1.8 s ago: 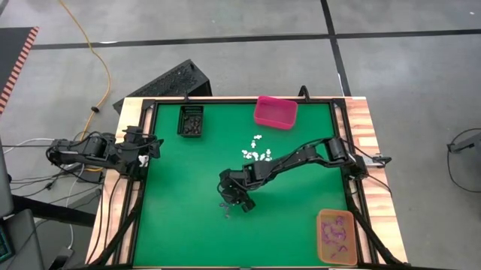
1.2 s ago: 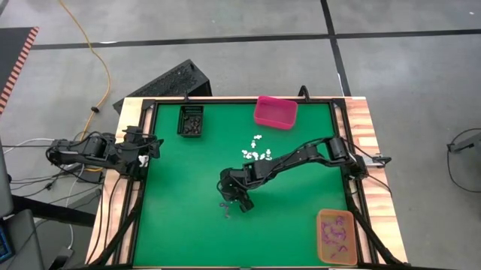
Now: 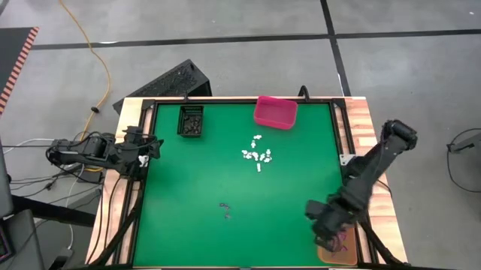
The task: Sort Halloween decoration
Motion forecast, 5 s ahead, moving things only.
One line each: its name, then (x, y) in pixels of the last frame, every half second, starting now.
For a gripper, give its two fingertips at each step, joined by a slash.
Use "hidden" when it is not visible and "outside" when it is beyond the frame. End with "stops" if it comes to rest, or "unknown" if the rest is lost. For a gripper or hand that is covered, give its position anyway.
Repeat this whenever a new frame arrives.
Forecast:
robot's right gripper: (322, 231)/(322, 231) (341, 235)/(343, 232) (295, 223)/(298, 217) (248, 203)/(250, 196) (227, 206)/(229, 199) (226, 202)/(227, 195) (223, 210)/(224, 202) (226, 207)/(227, 201) (226, 209)/(227, 204) (226, 208)/(227, 204) (231, 208)/(231, 207)

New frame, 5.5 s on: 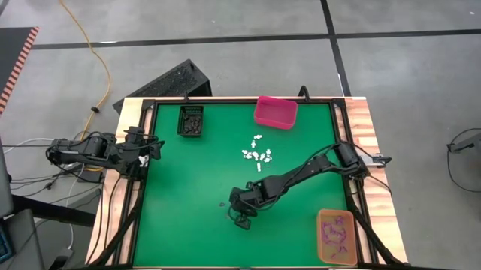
robot's right gripper: (239, 212)/(239, 212) (269, 210)/(269, 210) (320, 238)/(320, 238) (349, 240)/(352, 238) (329, 231)/(336, 225) (262, 205)/(265, 198) (235, 217)/(234, 209) (224, 220)/(222, 212) (227, 221)/(224, 214) (229, 218)/(227, 215) (229, 217)/(229, 216)

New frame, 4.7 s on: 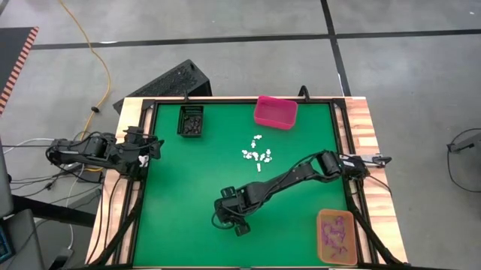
robot's right gripper: (228, 217)/(228, 216) (234, 217)/(234, 217) (240, 226)/(240, 224) (233, 224)/(232, 222) (234, 219)/(234, 217) (244, 216)/(244, 214) (253, 218)/(253, 216) (259, 220)/(259, 219) (257, 218)/(256, 217) (243, 220)/(243, 219) (227, 208)/(227, 208)

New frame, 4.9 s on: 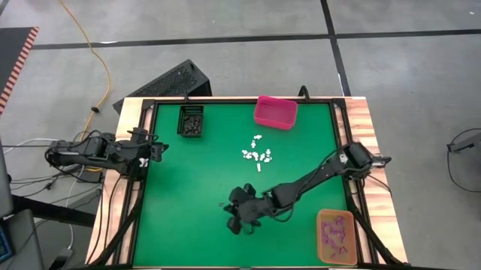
robot's right gripper: (225, 210)/(226, 210) (232, 219)/(234, 217) (230, 219)/(236, 214) (231, 222)/(237, 217) (233, 221)/(236, 218) (234, 221)/(234, 221) (259, 227)/(259, 227) (295, 228)/(295, 228) (330, 241)/(330, 241) (340, 236)/(342, 235) (310, 230)/(315, 228)

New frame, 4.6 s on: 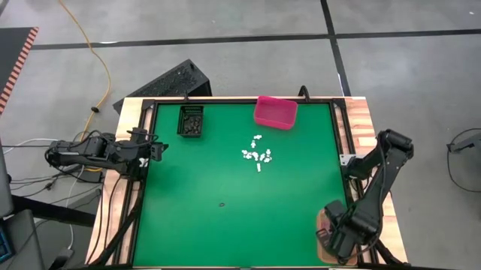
robot's right gripper: (341, 234)/(344, 233) (292, 225)/(297, 222) (223, 205)/(225, 200) (220, 206)/(221, 201) (221, 207)/(221, 202) (221, 207)/(222, 202) (224, 209)/(224, 209) (247, 214)/(247, 213) (219, 214)/(223, 205) (212, 211)/(216, 202) (218, 204)/(219, 204)

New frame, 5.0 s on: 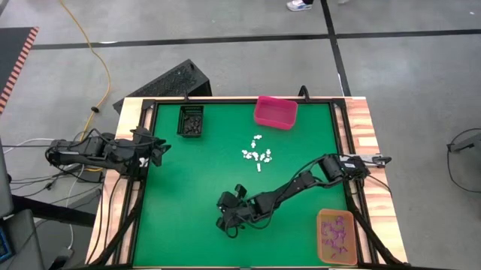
robot's right gripper: (218, 204)/(219, 204) (240, 209)/(241, 208) (318, 219)/(318, 218) (341, 236)/(344, 234) (341, 242)/(347, 237) (299, 187)/(304, 181) (276, 172)/(277, 166) (267, 167)/(267, 159) (263, 160)/(263, 151) (269, 159)/(269, 151) (267, 167)/(267, 158)

